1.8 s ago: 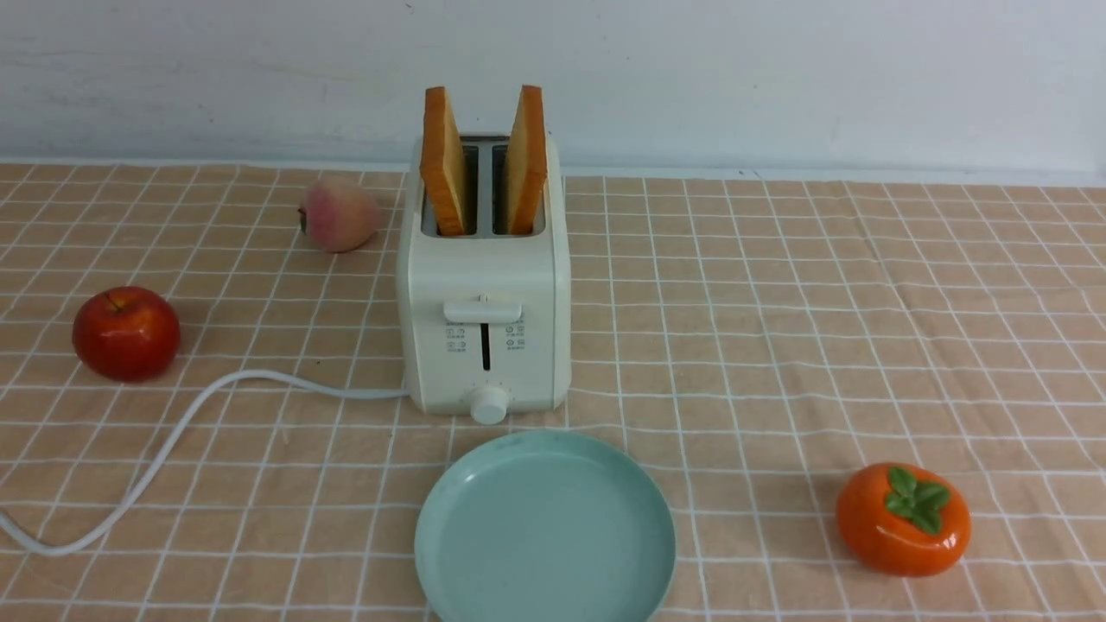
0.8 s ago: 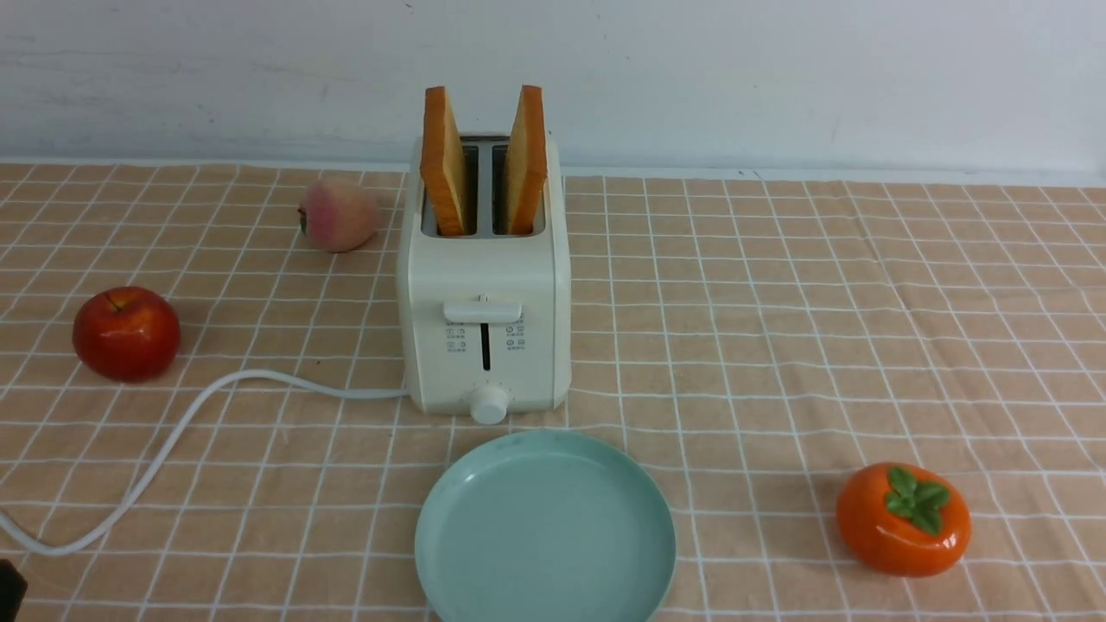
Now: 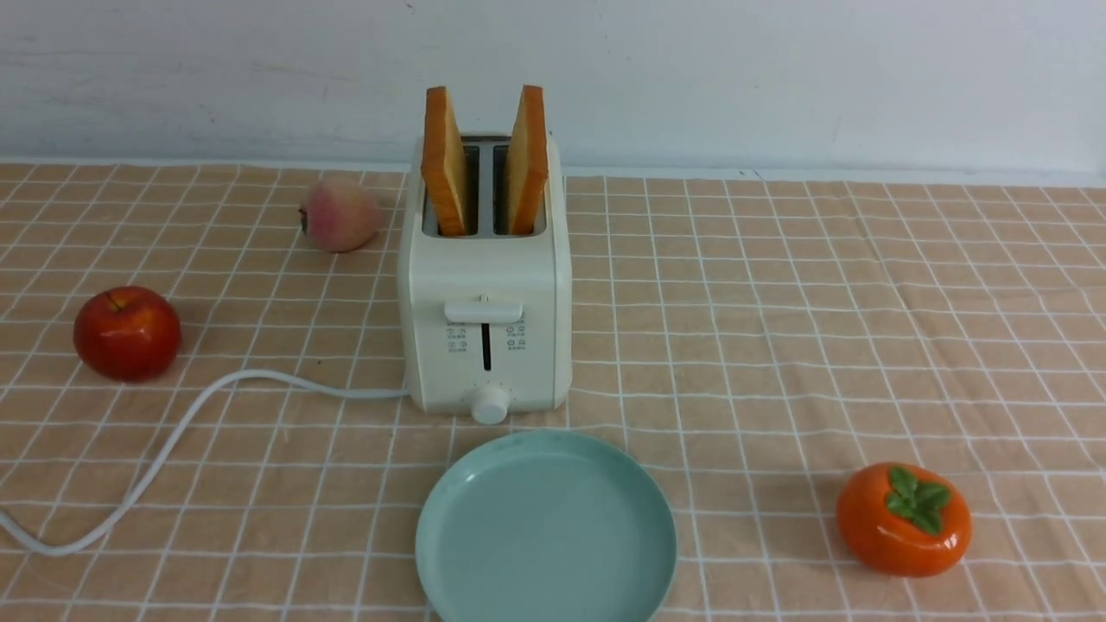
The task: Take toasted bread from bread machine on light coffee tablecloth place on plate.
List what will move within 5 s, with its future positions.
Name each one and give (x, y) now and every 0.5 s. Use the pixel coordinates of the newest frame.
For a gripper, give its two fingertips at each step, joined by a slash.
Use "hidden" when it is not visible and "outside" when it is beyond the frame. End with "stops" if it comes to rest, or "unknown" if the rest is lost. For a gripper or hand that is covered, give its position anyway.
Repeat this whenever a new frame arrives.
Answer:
toasted bread slice: (525, 168) (525, 168) (525, 168) (525, 168) (561, 107) (620, 7) (653, 320) (568, 480) (558, 492) (577, 527) (577, 527)
robot's left gripper: outside outside (6, 439)/(60, 416) (77, 462)/(128, 439) (114, 468)/(165, 451) (111, 477)/(162, 460) (112, 477)/(163, 460) (114, 477)/(165, 460) (114, 477)/(166, 460) (120, 476)/(171, 458) (217, 250)/(261, 242)
robot's right gripper: outside outside (748, 187)/(781, 196) (521, 153)/(572, 166) (521, 174)/(545, 180) outside (682, 341)/(699, 341) (579, 494)/(592, 503) (560, 507)/(615, 511) (658, 492)/(725, 465) (806, 418)/(878, 403)

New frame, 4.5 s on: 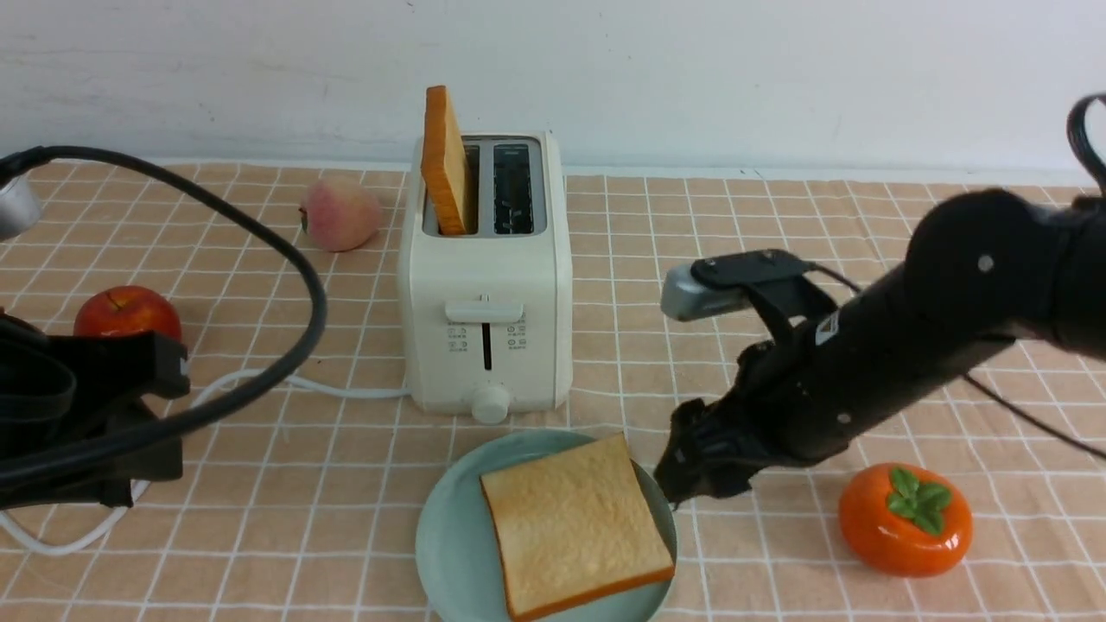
toasted bread slice: (444, 168) (444, 168) (444, 168) (449, 189) (475, 294) (501, 400) (518, 470) (522, 489) (526, 508) stops
robot's left gripper: (120, 476)/(171, 458) (217, 250)/(261, 242) (338, 116)/(401, 107) (438, 166)/(473, 160) outside (366, 227)/(384, 221) (540, 415)/(552, 411) (507, 467)/(544, 452) (368, 303)/(440, 302) (290, 487)/(290, 487) outside
robot's right gripper: (658, 492)/(725, 465) (806, 418)/(878, 403) (815, 441)/(888, 426) (812, 446)/(884, 431) (813, 447)/(885, 431) (807, 435)/(878, 420) (809, 438)/(880, 422) (813, 443)/(885, 428) (824, 440)/(896, 422) (887, 422)/(909, 415) (1094, 209)/(1094, 209)

